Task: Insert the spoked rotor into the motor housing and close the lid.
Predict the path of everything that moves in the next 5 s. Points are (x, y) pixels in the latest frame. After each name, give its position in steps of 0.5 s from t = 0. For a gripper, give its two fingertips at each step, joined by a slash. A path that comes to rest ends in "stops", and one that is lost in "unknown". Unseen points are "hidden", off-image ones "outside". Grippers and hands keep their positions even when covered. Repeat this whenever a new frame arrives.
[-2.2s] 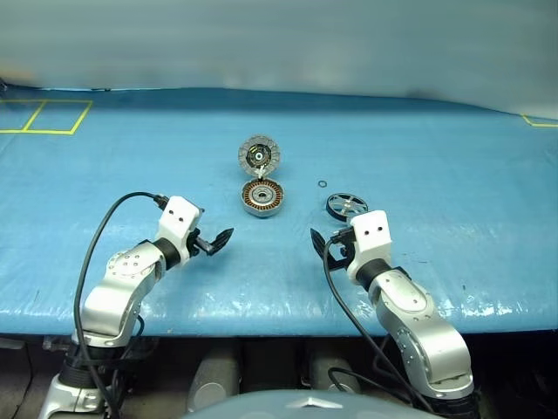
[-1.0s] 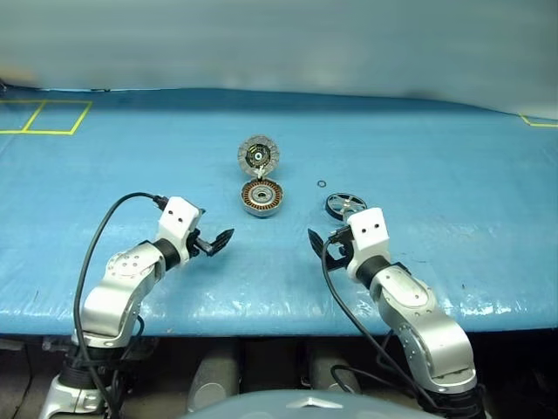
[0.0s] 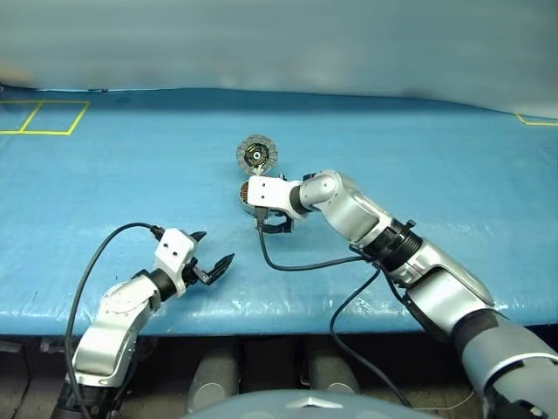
motor housing with copper coils: (261, 197) (259, 197) (260, 199) (262, 213) (263, 231) (262, 235) stops
round hinged housing lid: (257, 155) (255, 155) (256, 157) (260, 170) (262, 186) (259, 189) (258, 189) stops
left gripper: (207, 232)/(235, 254) (207, 235)/(235, 256) (206, 236)/(235, 256) (205, 232)/(234, 252) (205, 227)/(234, 248) (209, 227)/(237, 249) (219, 232)/(245, 259) (226, 238)/(252, 265) stops
right gripper: (254, 226)/(258, 191) (250, 221)/(255, 188) (251, 217)/(255, 191) (253, 230)/(258, 206) (252, 253)/(259, 224) (252, 258)/(266, 217) (289, 201)/(317, 180) (305, 181)/(333, 173) (308, 186)/(324, 181) (311, 182)/(317, 180) (299, 189)/(305, 187)

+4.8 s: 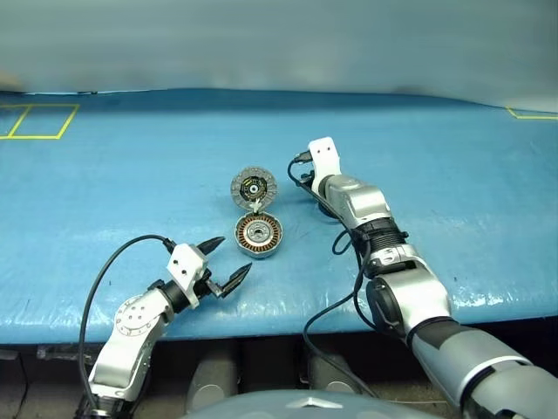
right gripper: (309, 179)/(315, 177) (284, 205)/(289, 201) (258, 229)/(262, 224) (257, 231)/(262, 226) (257, 233)/(261, 228) (256, 233)/(260, 229) (254, 234)/(259, 229) (253, 234)/(258, 229) (253, 234)/(258, 229) (254, 234)/(259, 229) (253, 227)/(258, 222)

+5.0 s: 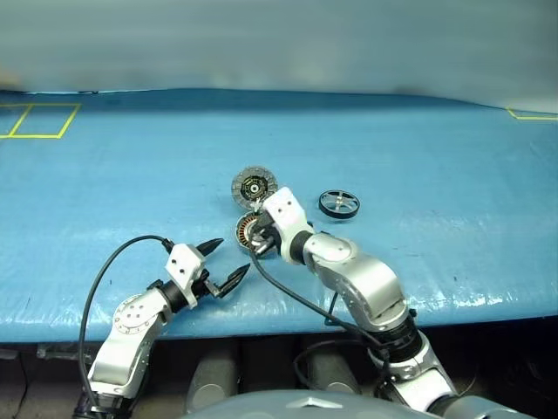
spoked rotor with black rim: (339, 204) (339, 204) (339, 204) (339, 204) (339, 204) (329, 201) (268, 214) (262, 228) stops
right gripper: (253, 227)/(258, 222) (298, 212)/(314, 205) (326, 205)/(350, 198) (331, 210)/(350, 203) (336, 209)/(346, 204) (327, 206)/(336, 201) (270, 222)/(276, 213) (261, 235)/(264, 224) stops

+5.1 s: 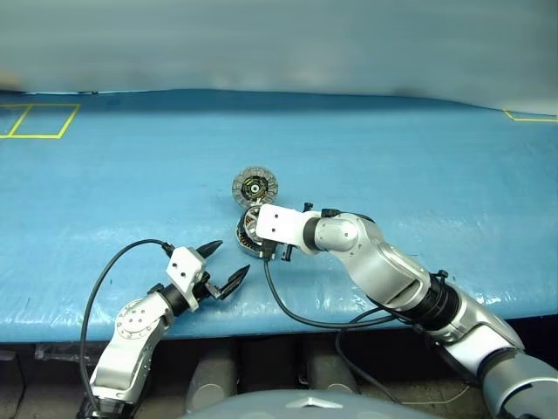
round hinged housing lid: (255, 188) (255, 188) (255, 188) (253, 188) (251, 189) (251, 193) (250, 203) (253, 216) (254, 223) (255, 230) (255, 230)
right gripper: (259, 233)/(262, 223) (258, 236)/(263, 220) (256, 244)/(265, 213) (266, 199)/(274, 179) (277, 150)/(282, 147) (252, 166)/(255, 163) (238, 189)/(240, 185) (241, 208)/(247, 201) (244, 215)/(257, 205) (248, 223)/(267, 209) (238, 234)/(270, 215)

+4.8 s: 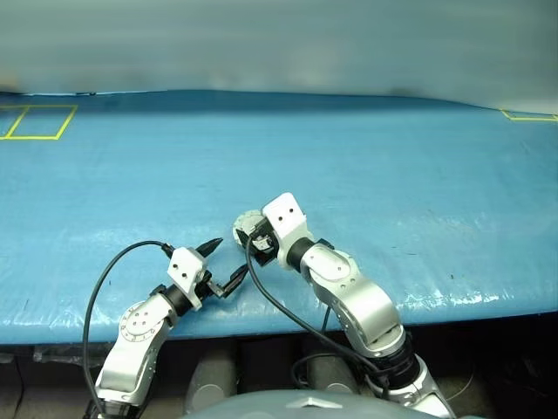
left gripper: (223, 238)/(250, 262) (223, 238)/(250, 261) (223, 237)/(250, 261) (223, 238)/(251, 261) (223, 238)/(251, 261) (224, 240)/(250, 261) (227, 241)/(248, 258) (231, 243)/(243, 254) (232, 245)/(240, 251) (234, 246)/(236, 249) (230, 242)/(233, 244)
right gripper: (236, 230)/(267, 211) (241, 242)/(274, 220) (239, 242)/(273, 220) (243, 241)/(273, 221) (247, 239)/(274, 222) (246, 239)/(273, 222) (245, 239)/(272, 222) (245, 239)/(272, 222) (247, 239)/(273, 222) (248, 239)/(274, 221) (252, 238)/(278, 219)

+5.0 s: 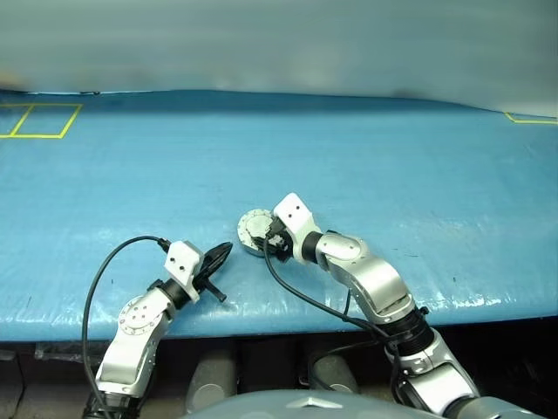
left gripper: (230, 242)/(233, 244) (229, 209)/(232, 212) (241, 213)/(242, 216) (243, 218)/(245, 221) (247, 219)/(248, 223) (248, 220)/(249, 223) (248, 220)/(249, 223) (248, 220)/(249, 223) (245, 219)/(247, 223) (243, 219)/(245, 221) (245, 213)/(247, 215)
right gripper: (252, 238)/(278, 219) (251, 238)/(277, 220) (250, 239)/(276, 221) (250, 239)/(276, 221) (252, 239)/(278, 222) (251, 248)/(283, 230) (270, 243)/(297, 237) (274, 241)/(277, 238) (273, 236)/(276, 234) (271, 235)/(274, 233) (268, 237)/(271, 235)

